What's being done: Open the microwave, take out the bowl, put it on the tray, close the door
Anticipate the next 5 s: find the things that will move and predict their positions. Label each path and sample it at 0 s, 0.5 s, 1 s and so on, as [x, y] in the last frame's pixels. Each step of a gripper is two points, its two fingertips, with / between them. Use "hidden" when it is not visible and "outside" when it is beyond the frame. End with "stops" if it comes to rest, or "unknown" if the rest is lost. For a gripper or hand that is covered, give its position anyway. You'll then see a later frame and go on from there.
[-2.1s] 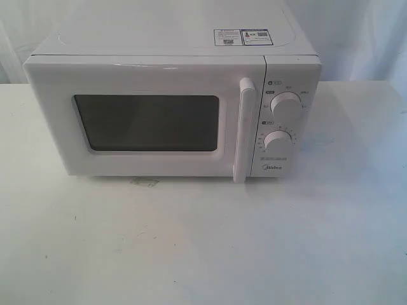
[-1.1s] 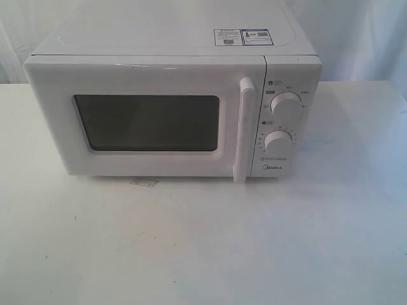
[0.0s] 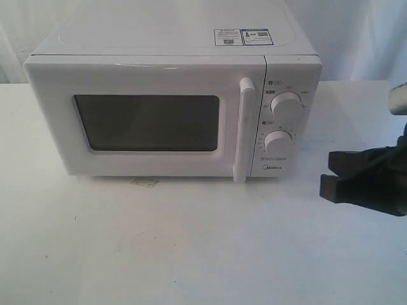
black robot gripper: [329, 165]/[330, 156] [288, 170]/[289, 161] [256, 149]/[258, 142] [233, 154]/[258, 136] [231, 141]/[256, 126] [241, 143]/[256, 128] [238, 152]/[252, 137] [238, 152]/[255, 137] [232, 149]/[251, 133] [226, 146]/[248, 130] [227, 144]/[247, 129]

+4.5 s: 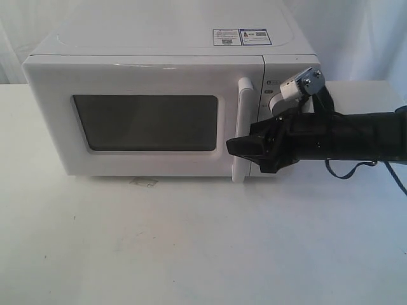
white microwave door: [145, 119] [145, 119] [144, 119] [144, 119] [144, 119] [144, 119] [144, 123] [143, 137] [143, 137] [141, 141] [140, 142]
black robot gripper: [226, 146]/[248, 130] [227, 144]/[247, 129] [227, 142]/[247, 129] [228, 141]/[247, 129] [229, 141]/[247, 129] [230, 141]/[247, 130] [227, 148]/[241, 137] [212, 176]/[218, 165] [211, 179]/[218, 164] [208, 187]/[223, 160] [242, 167]/[252, 147]

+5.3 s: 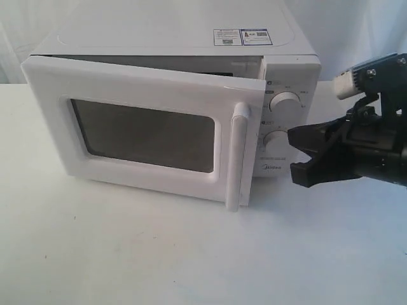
white microwave door: [145, 131] [146, 123] [146, 122] [137, 129] [96, 155] [55, 181] [31, 197] stops
black robot gripper: [288, 139]/[289, 132] [269, 134]/[270, 127] [249, 126]/[249, 119] [246, 130]/[247, 124] [239, 140]/[239, 134] [231, 150]/[232, 143] [217, 167]/[218, 160] [179, 178]/[181, 172] [149, 176]/[163, 147] [146, 175]/[152, 155] [145, 149]/[148, 132]

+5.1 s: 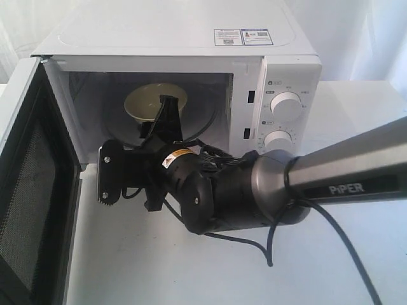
beige bowl: [155, 106] [155, 106] [155, 106] [155, 106] [155, 106] [155, 106] [153, 105] [151, 110] [146, 134] [140, 163] [173, 187]
black robot gripper: [145, 143]/[148, 125] [147, 134]/[148, 114] [150, 129]/[151, 109] [151, 127]/[152, 109] [151, 125]/[152, 110] [151, 125]/[152, 113] [149, 128]/[150, 119] [147, 136]/[148, 128] [143, 162]/[144, 154] [139, 193]/[140, 184] [173, 220]/[174, 211]

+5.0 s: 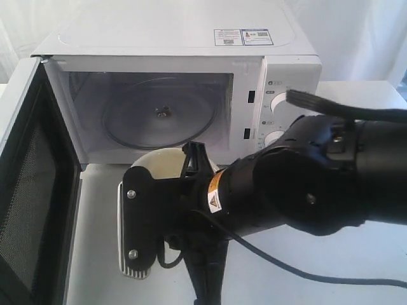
beige bowl: [173, 187] [279, 241] [298, 262] [297, 263] [301, 273] [303, 272] [304, 275] [305, 277] stops
black robot gripper: [173, 220]/[174, 211] [281, 274]/[282, 266] [301, 295]/[302, 286] [300, 296]/[301, 287] [305, 304]/[306, 296] [308, 303]/[308, 295] [308, 304]/[308, 296] [308, 304]/[308, 297] [303, 300]/[305, 288] [279, 277]/[287, 242] [313, 267]/[311, 207]

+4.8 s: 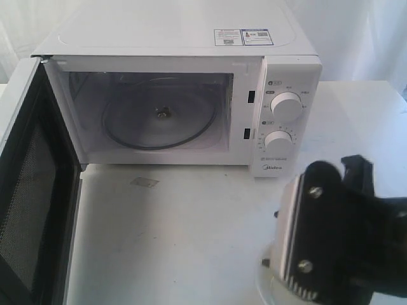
beige bowl: [305, 280] [305, 280] [305, 280] [305, 280] [305, 280] [305, 263] [325, 207] [340, 178] [342, 179] [343, 184] [345, 184]
black robot gripper: [264, 263]/[276, 215] [387, 274]/[362, 196] [324, 299]/[315, 266] [309, 304]/[303, 278] [306, 304]/[300, 276] [307, 293]/[303, 274] [329, 236]/[329, 226] [344, 203]/[344, 195] [344, 202]/[344, 195] [344, 207]/[344, 199] [345, 207]/[345, 199]

